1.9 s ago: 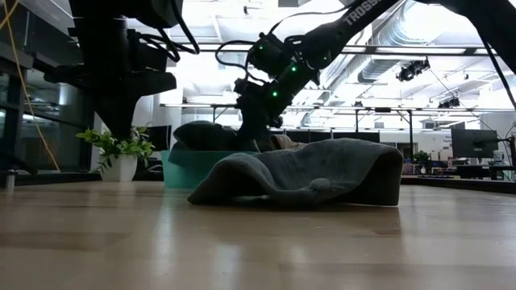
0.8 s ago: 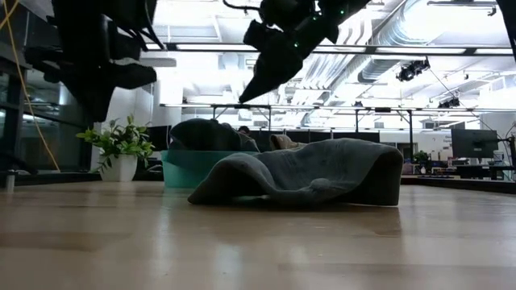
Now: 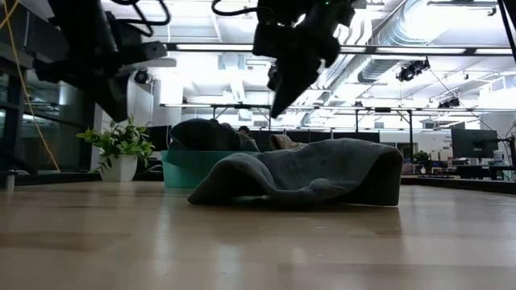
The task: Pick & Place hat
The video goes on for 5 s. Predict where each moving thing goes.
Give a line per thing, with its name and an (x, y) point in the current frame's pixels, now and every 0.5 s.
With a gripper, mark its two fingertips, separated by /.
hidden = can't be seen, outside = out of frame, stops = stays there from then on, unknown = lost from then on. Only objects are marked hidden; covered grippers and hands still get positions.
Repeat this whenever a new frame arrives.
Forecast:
grey baseball cap: (305, 174) (305, 174) (305, 174) (305, 174) (305, 174) (306, 174) (308, 175) (310, 176) (314, 176) (320, 165) (335, 143)
robot's left gripper: (125, 119)/(125, 119) (142, 120)/(142, 120) (149, 120)/(149, 120) (186, 124)/(186, 124) (206, 119)/(214, 106) (212, 139)/(251, 107) (215, 169)/(260, 150) (210, 201)/(257, 186) (231, 202)/(236, 200) (241, 195)/(241, 195) (265, 159)/(265, 159)
robot's right gripper: (272, 114)/(272, 114) (343, 121)/(343, 121) (371, 113)/(371, 113) (413, 106)/(413, 106) (424, 103)/(424, 103) (493, 99)/(460, 101) outside/(489, 73) outside outside outside (493, 18)/(452, 10)

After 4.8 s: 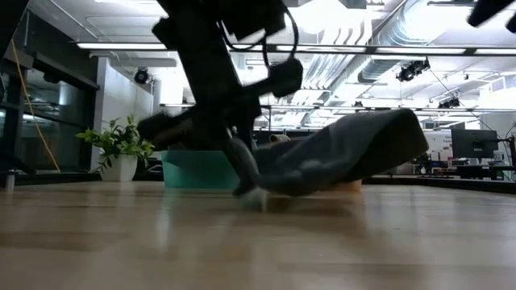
grey baseball cap: (331, 153) (343, 127) (355, 101) (367, 76) (376, 63) (378, 51) (379, 43) (381, 42) (384, 35) (385, 31) (388, 32)
robot's left gripper: (252, 174)/(252, 174) (286, 134)/(286, 134) (310, 87)/(310, 87) (310, 79)/(310, 79) (311, 67)/(311, 67) (321, 54)/(321, 54) (326, 48)/(326, 48) (324, 53)/(324, 53) (330, 47)/(330, 47) (334, 38)/(334, 38) (334, 38)/(334, 38)
robot's right gripper: outside/(478, 23) (450, 37)/(419, 24) (416, 60)/(391, 45) (413, 74)/(391, 60) (438, 56)/(409, 39) (428, 48)/(404, 28) (418, 40)/(397, 16) (439, 38)/(415, 15) (415, 35)/(396, 12) (394, 48)/(380, 32) (395, 50)/(394, 49)

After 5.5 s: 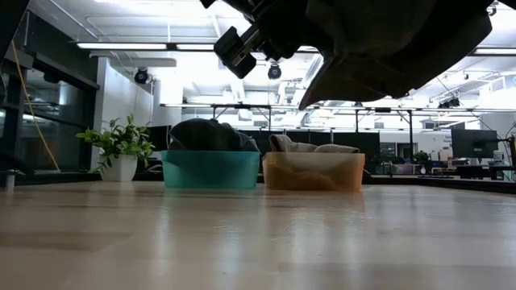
grey baseball cap: (392, 34) (397, 55) (405, 74) (418, 81) (414, 83) (410, 85) (407, 85) (400, 86) (379, 93) (302, 53) (246, 39)
robot's left gripper: (335, 38)/(335, 37) (335, 40)/(336, 39) (324, 56)/(351, 24) (298, 80)/(329, 50) (260, 76)/(288, 53) (248, 63)/(270, 42) (276, 48)/(293, 22) (251, 38)/(262, 6) (216, 47)/(222, 14) (188, 45)/(192, 13) (166, 35)/(164, 0)
robot's right gripper: (397, 52)/(397, 51) (397, 51)/(397, 51) (397, 52)/(397, 52) (401, 53)/(401, 53) (404, 54)/(404, 54) (400, 58)/(400, 58) (394, 61)/(394, 61) (392, 64)/(392, 64) (376, 69)/(376, 69) (311, 32)/(311, 32) (261, 17)/(261, 17)

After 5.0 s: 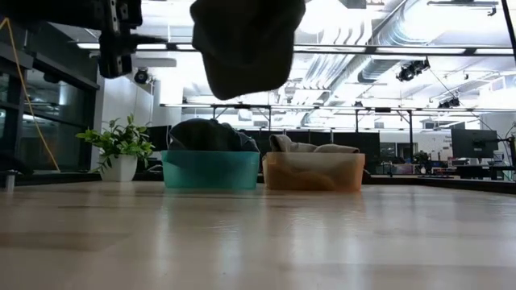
grey baseball cap: (246, 39) (243, 49) (241, 55) (241, 57) (240, 59) (240, 59) (238, 59) (235, 57) (232, 55) (228, 58) (224, 61)
robot's left gripper: (166, 35)/(164, 0) (181, 28)/outside (178, 38)/(187, 21) (201, 27)/(212, 22) (223, 37)/(235, 41) (222, 52)/(232, 57) (226, 56)/(235, 59) (226, 57)/(227, 57) (222, 62)/(222, 62) (220, 62)/(220, 62) (217, 61)/(217, 61)
robot's right gripper: (261, 17)/(261, 17) (256, 33)/(256, 33) (251, 44)/(251, 44) (247, 44)/(247, 44) (245, 45)/(245, 45) (243, 44)/(243, 44) (242, 43)/(242, 43) (238, 38)/(238, 38) (236, 36)/(236, 36) (233, 35)/(235, 33) (230, 32)/(232, 28)

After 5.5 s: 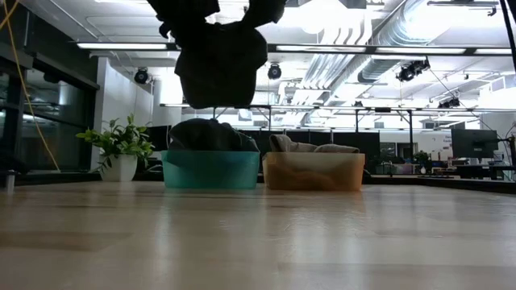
grey baseball cap: (220, 64) (220, 76) (219, 85) (217, 97) (219, 109) (223, 120) (227, 127) (230, 131) (230, 131) (229, 129) (228, 128)
robot's left gripper: (212, 63)/(212, 63) (212, 72)/(212, 72) (212, 87)/(212, 87) (212, 93)/(212, 93) (218, 116)/(218, 116) (225, 126)/(225, 126) (224, 129)/(224, 129) (224, 141)/(225, 141) (223, 142)/(226, 142) (214, 124)/(220, 124) (218, 123)/(224, 123)
robot's right gripper: (238, 31)/(240, 27) (260, 18)/(262, 15) (291, 14)/(293, 13) (292, 14)/(295, 14) (292, 14)/(295, 14) (292, 14)/(295, 14) (292, 15)/(295, 14) (292, 15)/(294, 14) (291, 14)/(293, 14) (292, 16)/(294, 17) (291, 17)/(293, 19)

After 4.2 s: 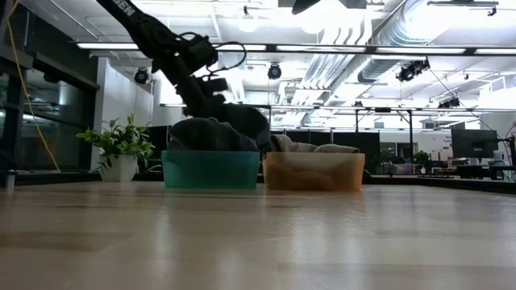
robot's left gripper: (220, 135)/(225, 135) (213, 125)/(219, 125) (217, 122)/(223, 123) (217, 107)/(224, 107) (215, 100)/(223, 98) (208, 106)/(218, 99) (192, 113)/(206, 104) (168, 107)/(184, 96) (156, 101)/(172, 86) (144, 93)/(161, 74) (140, 88)/(157, 67)
robot's right gripper: (292, 15)/(294, 15) (291, 17)/(294, 19) (291, 17)/(294, 19) (291, 17)/(294, 19) (291, 20)/(294, 24) (286, 32)/(290, 37) (272, 70)/(273, 72) (262, 87)/(262, 87) (259, 120)/(259, 120) (247, 135)/(247, 135) (240, 133)/(240, 133)

